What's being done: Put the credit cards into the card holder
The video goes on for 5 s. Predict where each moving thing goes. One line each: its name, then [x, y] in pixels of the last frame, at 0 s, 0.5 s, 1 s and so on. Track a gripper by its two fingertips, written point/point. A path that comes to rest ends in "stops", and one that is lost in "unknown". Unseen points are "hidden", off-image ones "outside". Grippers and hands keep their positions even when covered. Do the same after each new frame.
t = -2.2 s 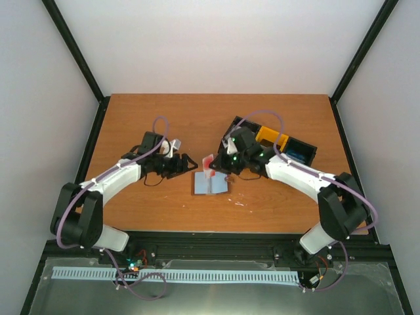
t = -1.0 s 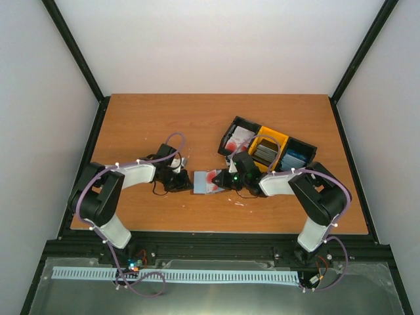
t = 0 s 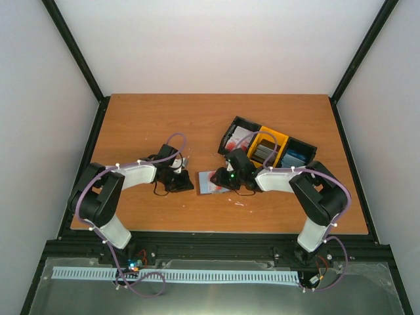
red and white credit card: [215, 182] [219, 182] [219, 181] [214, 180] [212, 180] [209, 182] [207, 183] stops
robot's right gripper: [211, 180]/[217, 182] [212, 180]/[223, 181] [217, 181]/[224, 182] [211, 180]/[220, 180] [211, 174]/[220, 175] [205, 176]/[213, 176] [204, 178]/[211, 178] [219, 176]/[226, 176] [222, 183]/[228, 183] [215, 183]/[219, 183] [222, 179]/[230, 180]

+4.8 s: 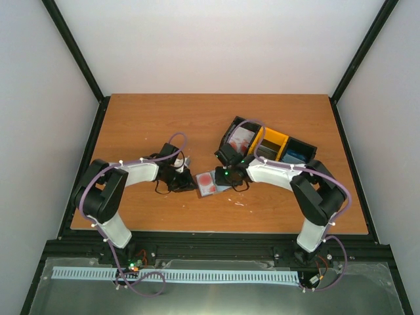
robot's right gripper: [217, 180]/[223, 181] [224, 183]/[230, 183] [224, 184]/[225, 185] [210, 184]/[215, 184] [203, 180]/[209, 181] [214, 177]/[223, 178] [214, 181]/[225, 182] [202, 181]/[212, 183] [212, 177]/[222, 179] [216, 182]/[225, 184] [208, 181]/[217, 182]

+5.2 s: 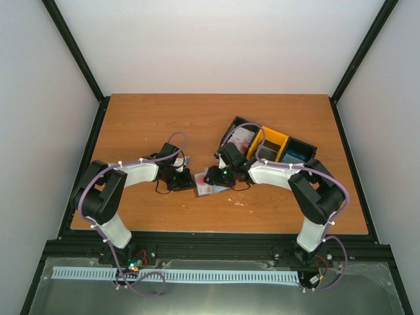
robot's left gripper: [193, 187]/[196, 186] [188, 176]/[191, 175] [176, 173]/[179, 172] [181, 170]/[185, 169] [186, 170]/[192, 169] [191, 154]/[199, 153] [190, 143]/[200, 147] [192, 141]/[201, 146] [188, 137]/[197, 141] stops
robot's right gripper: [204, 181]/[213, 182] [195, 181]/[203, 182] [191, 181]/[199, 182] [194, 170]/[202, 171] [214, 153]/[222, 153] [257, 145]/[265, 141] [286, 157]/[292, 152] [291, 157]/[296, 153] [291, 156]/[296, 152] [292, 155]/[297, 152] [289, 156]/[294, 153]

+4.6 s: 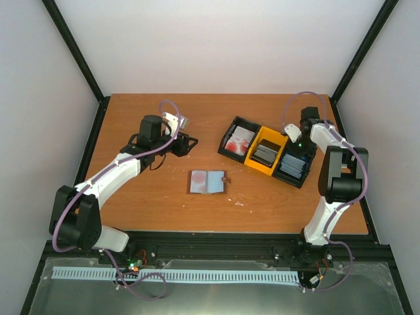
robot's right gripper: [293, 154]/[298, 151] [290, 156]/[295, 153] [294, 156]/[298, 152] [295, 155]/[300, 151] [296, 153]/[300, 151] [299, 151]/[301, 149] [300, 150]/[302, 148] [300, 145]/[303, 142] [295, 149]/[299, 145] [293, 146]/[298, 143] [292, 155]/[297, 151]

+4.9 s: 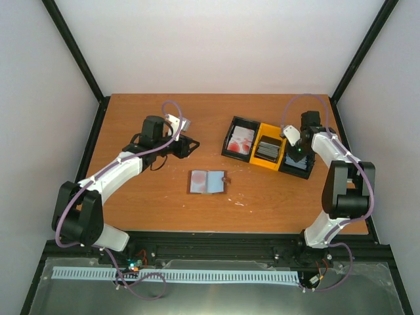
black and yellow card bins: [269, 147] [266, 147] [262, 146] [258, 145] stops
robot's right gripper: [291, 156]/[296, 152] [286, 158]/[291, 154] [268, 159]/[273, 154] [279, 148]/[285, 142] [280, 153]/[286, 148] [283, 154]/[289, 148] stops

